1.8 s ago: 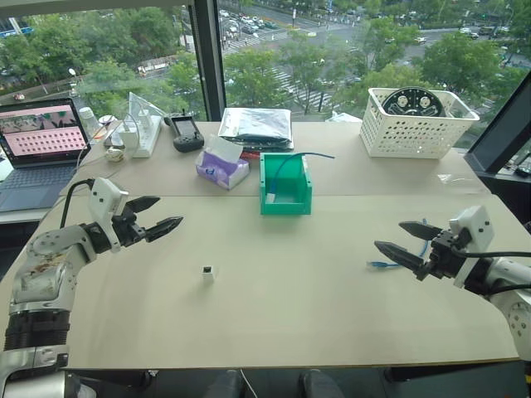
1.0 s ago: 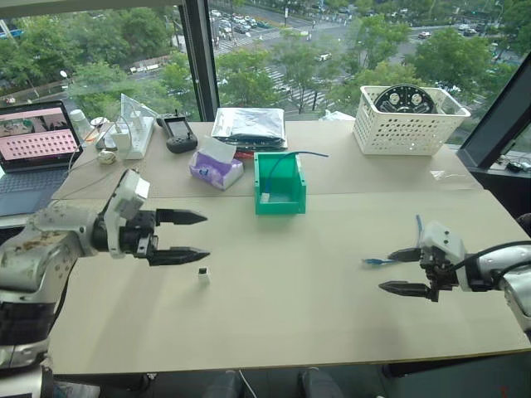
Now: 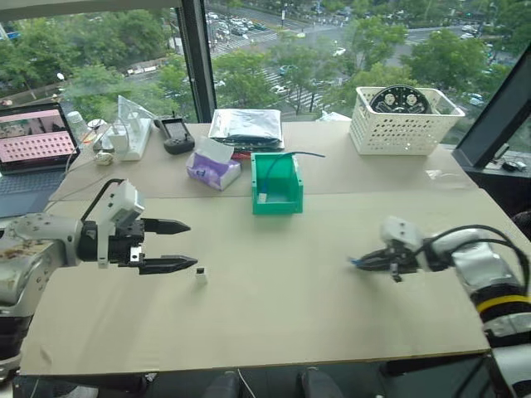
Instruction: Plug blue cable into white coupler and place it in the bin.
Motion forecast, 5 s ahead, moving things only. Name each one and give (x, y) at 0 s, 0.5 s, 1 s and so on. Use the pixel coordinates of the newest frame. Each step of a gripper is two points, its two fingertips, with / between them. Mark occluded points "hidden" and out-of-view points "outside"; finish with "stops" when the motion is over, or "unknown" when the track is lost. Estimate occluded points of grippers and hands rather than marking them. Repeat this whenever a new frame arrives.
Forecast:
blue network cable: (387, 251) (341, 252) (327, 252) (329, 251) (329, 251) (329, 248) (343, 235) (354, 229) (357, 233) (360, 233) (360, 223)
left gripper: (191, 229)/(198, 261) (193, 235)/(202, 269) (233, 231)/(239, 266) (269, 239)/(272, 271) (281, 247)/(285, 274) (290, 254)/(293, 267) (311, 251)/(312, 255) (324, 247)/(325, 251) (326, 250)/(328, 254) (327, 250)/(330, 255) (321, 243)/(331, 259)
right gripper: (358, 260)/(356, 265) (309, 256)/(307, 268) (302, 247)/(299, 274) (337, 248)/(326, 280) (362, 250)/(345, 280) (368, 255)/(349, 283) (354, 264)/(342, 275) (342, 254)/(335, 256) (336, 235)/(332, 238) (337, 236)/(334, 239) (337, 230)/(335, 232)

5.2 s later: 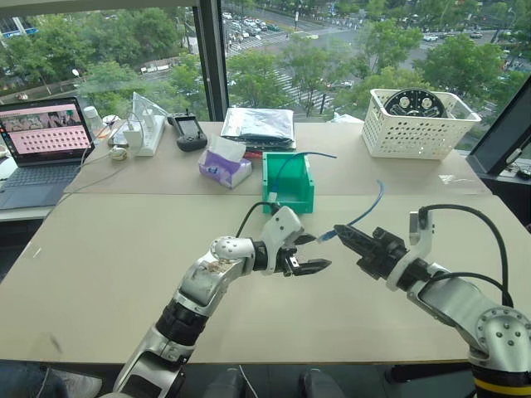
blue network cable: (359, 216) (320, 237) (314, 240) (314, 240) (322, 248) (336, 243) (350, 238) (359, 232) (372, 215) (368, 198) (339, 196)
left gripper: (316, 238)/(332, 262) (304, 234)/(318, 256) (294, 234)/(307, 256) (287, 251)/(292, 277) (294, 268)/(295, 272) (307, 261)/(309, 265) (321, 254)/(323, 258) (326, 243)/(331, 250) (309, 211)/(325, 231) (266, 170)/(287, 203) (190, 230)/(213, 252)
right gripper: (336, 225)/(334, 227) (335, 213)/(332, 216) (339, 230)/(335, 232) (337, 237)/(333, 240) (337, 240)/(333, 243) (334, 235)/(330, 238) (330, 230)/(327, 233) (332, 224)/(329, 226) (348, 214)/(345, 217) (348, 205)/(345, 207) (322, 212)/(319, 215)

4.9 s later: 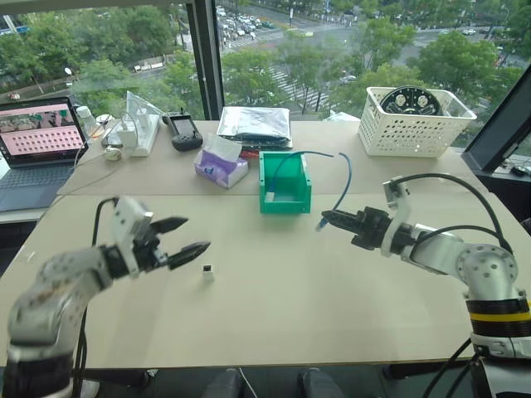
blue network cable: (341, 195) (329, 200) (340, 198) (353, 200) (352, 210) (334, 225) (333, 234) (330, 236) stops
white coupler: (207, 274) (207, 274) (208, 273) (226, 269) (281, 268) (295, 272) stops
left gripper: (188, 219)/(210, 243) (195, 274)/(225, 289) (206, 266)/(237, 274) (227, 263)/(239, 265) (288, 265)/(296, 273) (302, 274)/(309, 280) stops
right gripper: (324, 211)/(321, 213) (314, 218)/(312, 221) (324, 216)/(323, 218) (335, 217)/(333, 220) (331, 225)/(330, 227) (313, 237)/(311, 240) (312, 247)/(310, 249) (309, 247)/(306, 250) stops

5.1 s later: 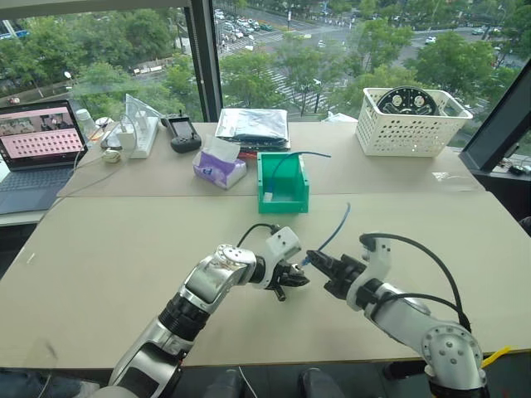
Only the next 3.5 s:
blue network cable: (329, 238) (324, 234) (311, 230) (315, 197) (319, 165) (324, 133) (295, 152) (284, 163)
white coupler: (296, 271) (296, 271) (296, 271) (296, 238) (296, 204) (297, 175) (285, 190) (280, 196)
left gripper: (304, 274)/(309, 280) (304, 274)/(310, 280) (304, 274)/(309, 281) (284, 254)/(297, 264) (265, 234)/(284, 247) (237, 212)/(263, 226) (227, 205)/(255, 217) (221, 199)/(249, 214)
right gripper: (309, 250)/(306, 253) (305, 250)/(303, 253) (298, 250)/(295, 253) (300, 216)/(298, 219) (302, 181)/(300, 184) (304, 152)/(302, 155) (293, 146)/(287, 150) (329, 175)/(312, 187)

